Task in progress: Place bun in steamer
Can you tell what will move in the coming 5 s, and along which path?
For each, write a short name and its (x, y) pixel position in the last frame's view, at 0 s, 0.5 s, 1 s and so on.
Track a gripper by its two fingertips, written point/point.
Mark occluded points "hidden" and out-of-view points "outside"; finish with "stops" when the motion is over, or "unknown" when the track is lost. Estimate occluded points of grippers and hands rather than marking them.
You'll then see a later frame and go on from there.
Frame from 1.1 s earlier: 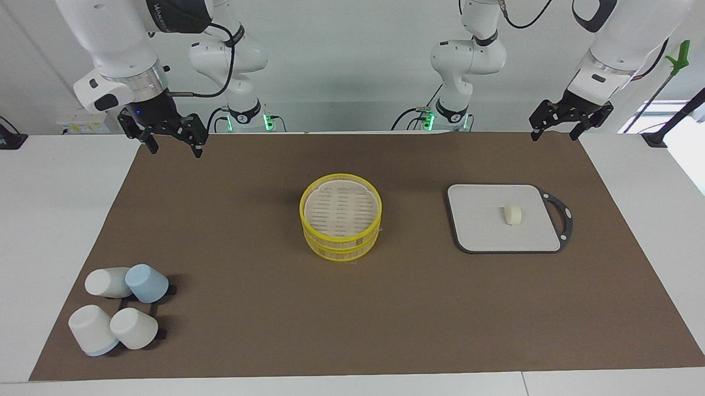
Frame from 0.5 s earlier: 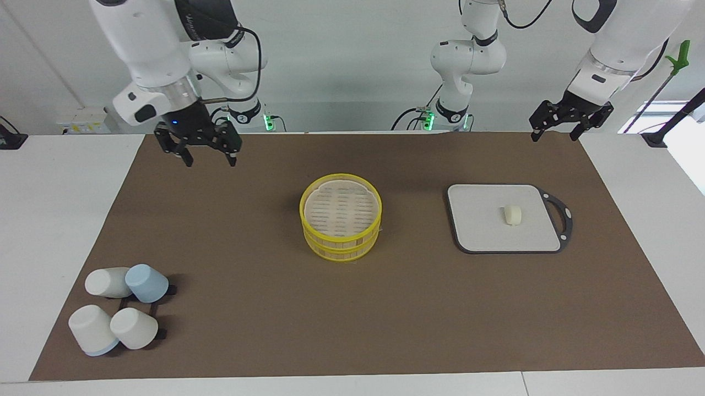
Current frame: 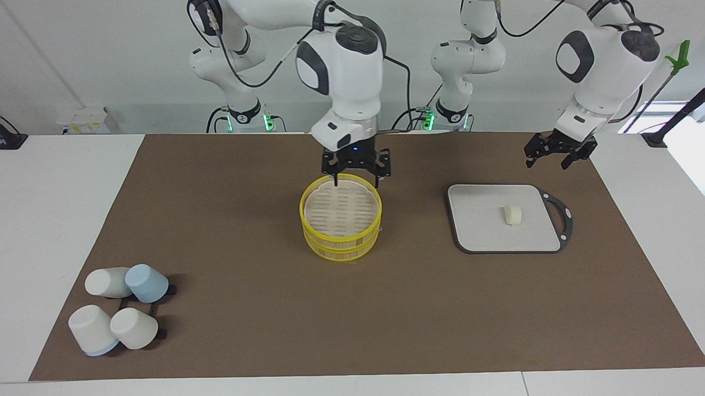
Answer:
yellow-rimmed steamer lid: (340, 210) (340, 210) (340, 210) (340, 210) (339, 210) (333, 207) (251, 204) (196, 207) (186, 207) (201, 206) (261, 204)
small white bun: (512, 216) (512, 216) (512, 216) (512, 216) (514, 217) (531, 198) (462, 190) (382, 205) (354, 217) stops
robot's left gripper: (530, 166)/(562, 167) (500, 194)/(529, 196) (498, 208)/(527, 209) (504, 212)/(519, 213) (510, 212)/(519, 213) (527, 192)/(537, 192) (468, 184)/(479, 183) (364, 204)/(374, 203) (347, 216)/(357, 215) (341, 215)/(368, 210) (439, 190)/(470, 183)
robot's right gripper: (338, 185)/(375, 187) (366, 213)/(400, 214) (364, 213)/(391, 213) (366, 214)/(387, 213) (374, 214)/(382, 214) (373, 210)/(376, 210) (303, 202)/(306, 202) (238, 201)/(241, 201) (237, 203)/(240, 202) (238, 203)/(242, 203) (309, 198)/(312, 198)

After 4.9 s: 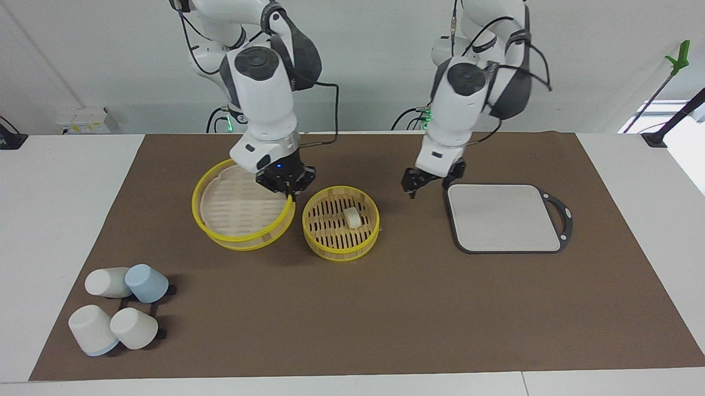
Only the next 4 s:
yellow-rimmed steamer lid: (243, 204) (331, 204) (339, 209) stops
robot's left gripper: (412, 197)/(442, 189) (507, 173)/(540, 169) (521, 161)/(555, 158) (522, 150)/(556, 147) (525, 148)/(560, 146) (526, 148)/(562, 147) stops
robot's right gripper: (286, 200)/(290, 200) (376, 206)/(379, 206) (377, 215)/(380, 215) (378, 214)/(381, 215) (377, 214)/(383, 215) (363, 210)/(383, 211) (253, 181)/(291, 189) (175, 152)/(216, 155) (163, 160)/(204, 162)

